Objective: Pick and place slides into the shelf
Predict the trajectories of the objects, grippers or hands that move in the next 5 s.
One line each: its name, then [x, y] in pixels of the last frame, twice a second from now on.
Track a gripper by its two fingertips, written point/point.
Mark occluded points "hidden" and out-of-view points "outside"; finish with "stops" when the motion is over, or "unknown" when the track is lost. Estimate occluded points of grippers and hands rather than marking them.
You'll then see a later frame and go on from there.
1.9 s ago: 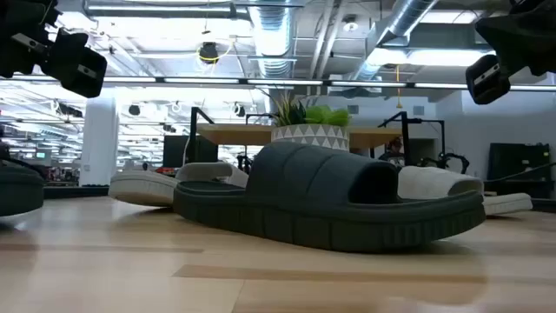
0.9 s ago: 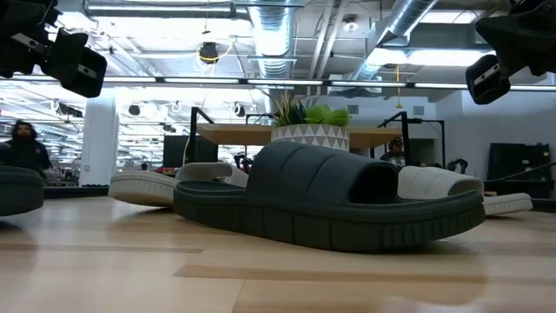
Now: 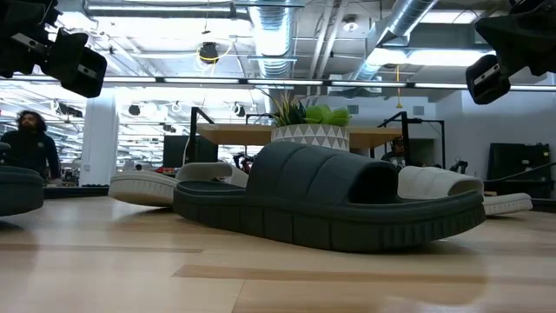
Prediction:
robot's left gripper: [82, 40]/[42, 17] [82, 41]/[42, 17] [117, 50]/[94, 34] [141, 51]/[137, 28] [125, 17]/outside [147, 27]/[144, 11] [179, 53]/[175, 49] [192, 86]/[190, 96] [182, 90]/[176, 90] [139, 82]/[130, 63] [118, 144]/[93, 142]

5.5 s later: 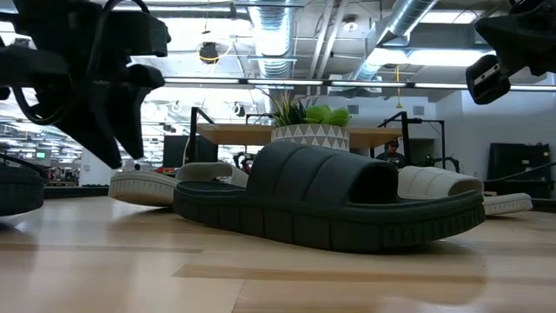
beige slide sandal: [181, 185] [181, 185] [182, 186] [183, 187] [182, 188] [181, 188] [179, 186] [176, 178] [169, 151] [142, 113] [178, 71]
robot's left gripper: [138, 156]/[118, 164] [140, 158]/[120, 165] [136, 180]/[114, 190] [143, 206]/[126, 222] [137, 213]/[133, 217] [129, 207]/[129, 208] [123, 196]/[122, 197] [140, 169]/[140, 170] [128, 130]/[128, 130] [94, 83]/[94, 83] [166, 32]/[166, 32]
robot's right gripper: [480, 25]/[480, 25] [480, 25]/[480, 25] [480, 26]/[480, 26] [480, 36]/[480, 36] [480, 37]/[480, 37] [480, 37]/[480, 37] [480, 37]/[480, 37] [480, 37]/[480, 37] [480, 37]/[480, 37] [480, 58]/[480, 58] [480, 59]/[480, 59]

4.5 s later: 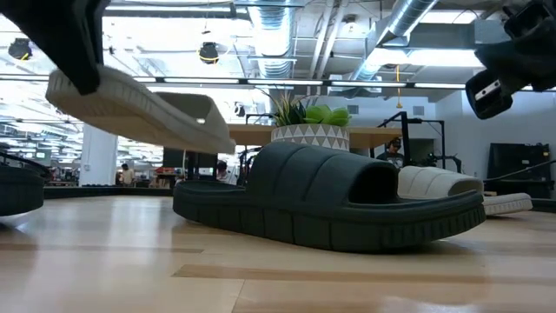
beige slide sandal: [142, 113] [178, 71] [213, 30] [227, 15] [228, 27] [245, 77] [248, 105] [239, 115] [231, 113] stops
robot's left gripper: [94, 83]/[94, 83] [166, 32]/[166, 32] outside outside [230, 23]/[230, 23] [241, 67]/[241, 67] [234, 115]/[234, 115] [228, 113]/[228, 113] [223, 108]/[223, 109] [222, 109]/[224, 111] [214, 110]/[217, 114]

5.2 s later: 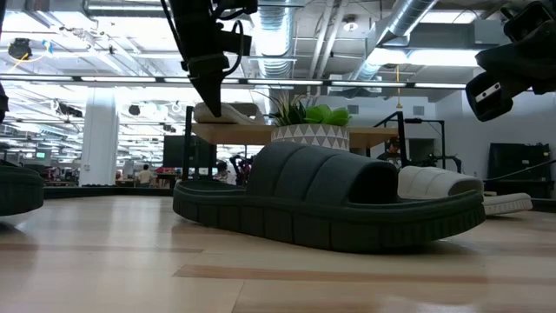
robot's left gripper: [211, 110]/[214, 115] [219, 102]/[223, 105] [212, 102]/[214, 103] [217, 79]/[220, 78] outside outside outside outside outside outside outside
robot's right gripper: [480, 59]/[480, 59] [479, 59]/[479, 59] [479, 59]/[479, 59] [480, 59]/[480, 59] [480, 59]/[480, 59] [480, 59]/[480, 59] [495, 41]/[495, 41] [498, 58]/[498, 58] [482, 123]/[482, 123] [490, 143]/[490, 143] [522, 168]/[522, 168]

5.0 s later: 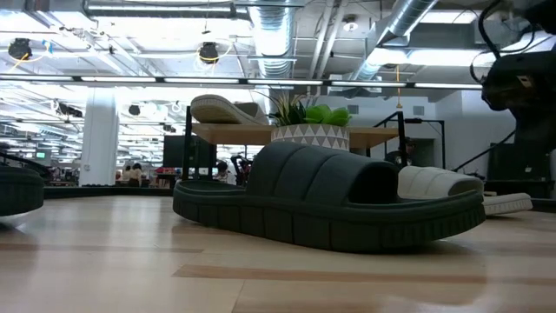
beige slide sandal: [445, 192] [445, 192] [445, 192] [445, 192] [445, 192] [447, 192] [449, 192] [457, 192] [490, 190] [506, 163] [506, 102]
robot's right gripper: [522, 168]/[522, 168] [533, 179]/[541, 187] [519, 192]/[543, 202] [493, 191]/[517, 199] [504, 193]/[528, 202] [518, 199]/[546, 210] [500, 205]/[529, 216] [529, 219]/[532, 220] outside outside outside

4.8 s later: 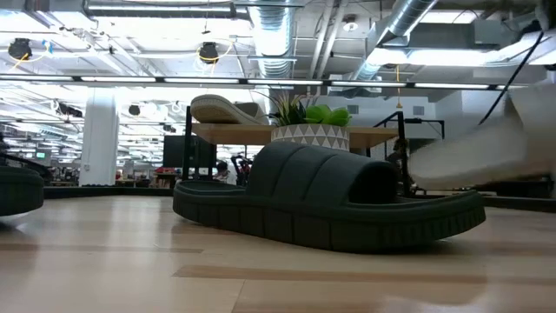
beige slide sandal: [513, 143] [495, 39] [486, 7] [459, 5] [405, 23] [378, 28] [391, 15] [402, 3] stops
robot's right gripper: outside outside outside outside [421, 30]/[421, 30] [430, 29]/[430, 29] [428, 23]/[428, 23] outside outside outside outside

